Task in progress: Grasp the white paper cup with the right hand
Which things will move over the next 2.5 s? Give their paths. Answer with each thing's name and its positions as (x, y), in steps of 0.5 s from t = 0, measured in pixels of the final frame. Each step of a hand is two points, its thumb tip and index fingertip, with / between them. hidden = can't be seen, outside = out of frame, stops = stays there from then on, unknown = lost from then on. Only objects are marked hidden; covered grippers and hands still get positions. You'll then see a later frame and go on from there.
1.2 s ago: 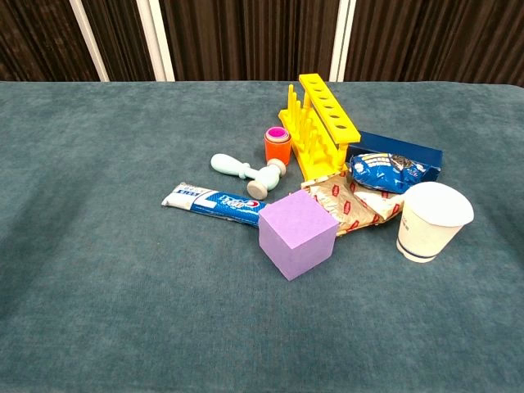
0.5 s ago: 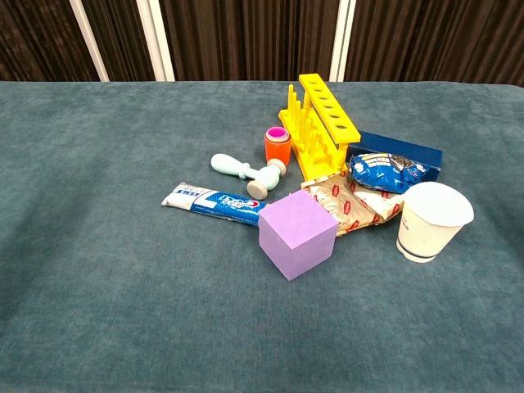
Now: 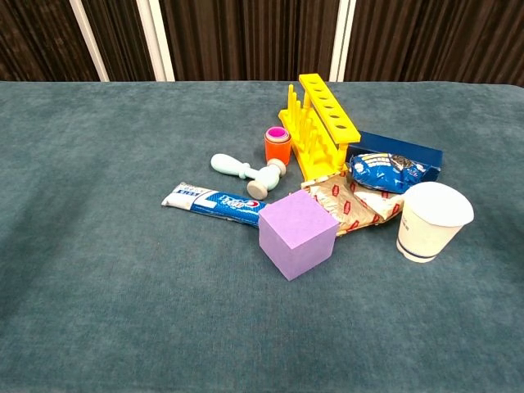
robot hand: outside (522, 232)/(472, 147) (460, 252)/(415, 180) (462, 239)/(434, 198) (455, 236)/(442, 215) (448, 229)/(446, 218)

